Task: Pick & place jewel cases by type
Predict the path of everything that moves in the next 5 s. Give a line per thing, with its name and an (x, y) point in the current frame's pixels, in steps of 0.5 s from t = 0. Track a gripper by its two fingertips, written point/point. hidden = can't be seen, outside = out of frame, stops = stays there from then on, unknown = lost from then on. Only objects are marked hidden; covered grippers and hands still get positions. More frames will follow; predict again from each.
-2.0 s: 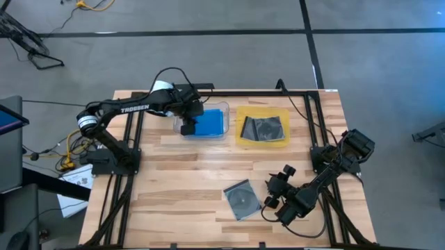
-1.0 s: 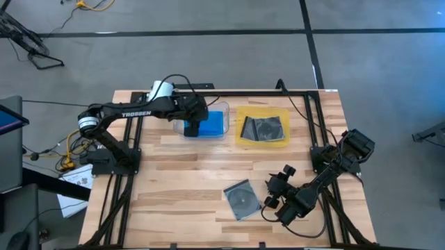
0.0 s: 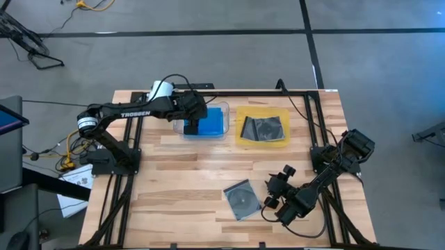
robot's left gripper: (200, 107)/(200, 117) (199, 107)/(199, 116) (199, 105)/(199, 115) (199, 105)/(199, 115) (210, 113)/(210, 125) (212, 148)/(209, 160) (220, 170)/(215, 181) (231, 184)/(227, 194) (232, 185)/(230, 194) (230, 183)/(228, 192) (230, 180)/(229, 190)
robot's right gripper: (266, 181)/(269, 175) (266, 181)/(269, 175) (266, 181)/(269, 175) (266, 181)/(269, 175) (262, 184)/(264, 178) (254, 193)/(256, 187) (256, 219)/(258, 212) (255, 230)/(256, 223) (256, 230)/(258, 223) (257, 228)/(258, 221) (255, 223)/(256, 217)

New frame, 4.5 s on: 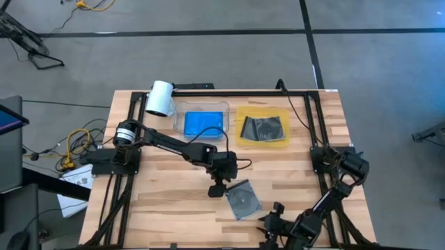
black CD jewel case: (243, 200) (243, 200) (242, 199) (240, 197) (240, 196) (242, 195) (244, 194) (247, 193) (249, 190) stops
robot's left gripper: (230, 183)/(228, 192) (230, 180)/(229, 190) (229, 182)/(229, 191) (230, 182)/(230, 191) (230, 185)/(231, 193) (234, 184)/(235, 190) (234, 184)/(236, 190) (236, 184)/(237, 189) (238, 183)/(239, 188) (237, 177)/(239, 183) (233, 179)/(234, 187)
robot's right gripper: (257, 228)/(258, 221) (255, 223)/(256, 217) (253, 219)/(255, 213) (251, 217)/(253, 211) (249, 215)/(251, 208) (249, 214)/(252, 208) (251, 210)/(253, 204) (256, 203)/(259, 198) (259, 199)/(263, 194) stops

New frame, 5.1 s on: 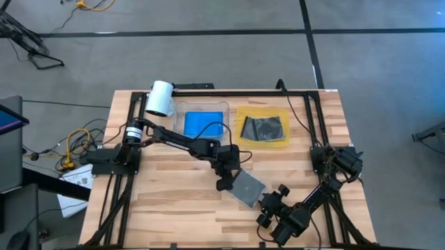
robot's left gripper: (233, 180)/(233, 188) (231, 180)/(228, 189) (230, 181)/(226, 190) (229, 182)/(225, 191) (229, 179)/(225, 188) (224, 176)/(220, 185) (227, 181)/(222, 189) (231, 185)/(226, 194) stops
robot's right gripper: (258, 198)/(262, 193) (258, 198)/(261, 193) (258, 199)/(261, 194) (258, 200)/(261, 194) (258, 201)/(261, 195) (258, 204)/(261, 198) (258, 204)/(261, 198) (256, 204)/(259, 199) (258, 206)/(260, 201) (266, 213)/(269, 206) (262, 208)/(266, 201)

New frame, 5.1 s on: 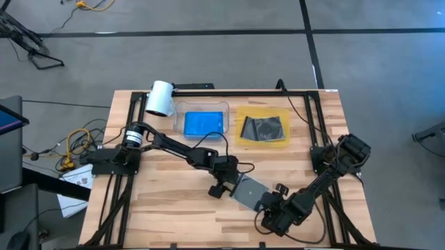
black CD jewel case: (250, 192) (250, 193) (250, 193) (250, 194) (251, 194) (252, 194) (254, 194) (255, 194) (254, 190) (252, 184) (252, 180)
robot's left gripper: (231, 184)/(226, 193) (234, 186)/(230, 195) (235, 187)/(232, 195) (236, 187)/(232, 195) (236, 188)/(232, 195) (240, 187)/(236, 194) (246, 190)/(242, 197) (248, 188)/(244, 196) (244, 191)/(241, 198) (243, 188)/(240, 196) (243, 180)/(240, 189)
robot's right gripper: (263, 207)/(266, 200) (262, 207)/(265, 201) (262, 207)/(265, 201) (263, 208)/(265, 201) (263, 208)/(265, 201) (262, 207)/(264, 201) (261, 206)/(263, 199) (259, 204)/(261, 197) (256, 199)/(259, 193) stops

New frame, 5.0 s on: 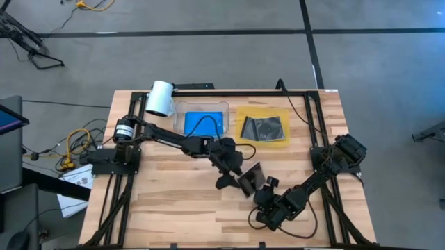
black CD jewel case: (252, 180) (253, 178) (254, 179) (254, 180) (255, 181) (255, 178) (256, 177) (263, 167) (268, 137) (261, 114) (255, 113)
robot's left gripper: (243, 180)/(240, 189) (246, 173)/(245, 182) (246, 174)/(246, 178) (247, 174)/(246, 176) (247, 174)/(247, 175) (248, 171)/(248, 173) (252, 167)/(252, 168) (256, 158)/(256, 158) (261, 132)/(261, 133) (255, 110)/(255, 111) (248, 109)/(249, 109)
robot's right gripper: (254, 199)/(256, 192) (254, 199)/(256, 192) (254, 199)/(256, 192) (256, 200)/(258, 193) (266, 198)/(269, 191) (277, 197)/(281, 191) (282, 196)/(286, 190) stops

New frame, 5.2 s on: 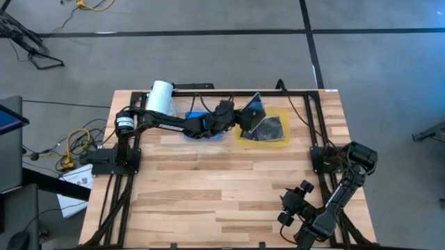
black CD jewel case: (252, 113) (253, 115) (255, 117) (256, 120) (259, 123) (261, 127) stops
robot's left gripper: (246, 110)/(247, 110) (245, 110)/(246, 110) (249, 114)/(249, 114) (249, 115)/(250, 115) (248, 115)/(252, 117) (251, 123)/(255, 127) (245, 116)/(248, 122) (226, 128)/(226, 136) (191, 119)/(191, 128) (165, 113)/(166, 122) (158, 117)/(159, 125)
robot's right gripper: (281, 195)/(285, 189) (280, 195)/(285, 189) (279, 195)/(284, 189) (280, 195)/(284, 188) (280, 195)/(284, 189) (280, 195)/(284, 188) (278, 192)/(282, 186) (268, 178)/(272, 172) (258, 151)/(261, 142) (274, 138)/(276, 128) (270, 134)/(271, 125)

